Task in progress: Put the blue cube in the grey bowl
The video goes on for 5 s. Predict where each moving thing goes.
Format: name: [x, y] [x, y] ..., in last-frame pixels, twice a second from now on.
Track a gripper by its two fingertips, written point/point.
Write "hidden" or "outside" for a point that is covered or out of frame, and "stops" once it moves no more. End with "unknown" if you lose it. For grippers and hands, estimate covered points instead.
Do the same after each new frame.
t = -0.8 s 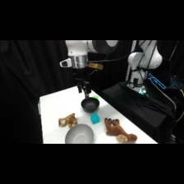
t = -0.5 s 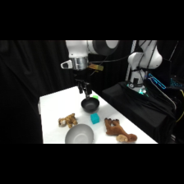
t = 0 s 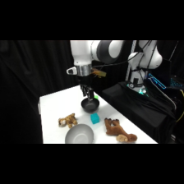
blue cube: [95, 118] [95, 118] [95, 118] [95, 118] [95, 118] [95, 119] [95, 119] [94, 119] [93, 117] [94, 114] [90, 116]
gripper: [85, 96]/[90, 102] [88, 101]/[92, 108] [90, 105]/[95, 113] [91, 109]/[96, 117] [93, 112]/[97, 120] [93, 115]/[98, 123] [94, 117]/[97, 123] [94, 117]/[96, 122] [92, 116]/[94, 121] [93, 113]/[95, 118] [91, 114]/[94, 119]

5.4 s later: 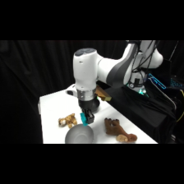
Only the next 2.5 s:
blue cube: [86, 118] [80, 125] [78, 132] [80, 136] [82, 138] [82, 138]
gripper: [85, 116]/[88, 123] [79, 123]/[82, 130] [78, 129]/[81, 136] [78, 131]/[82, 141] [75, 129]/[80, 142] [78, 120]/[84, 134]

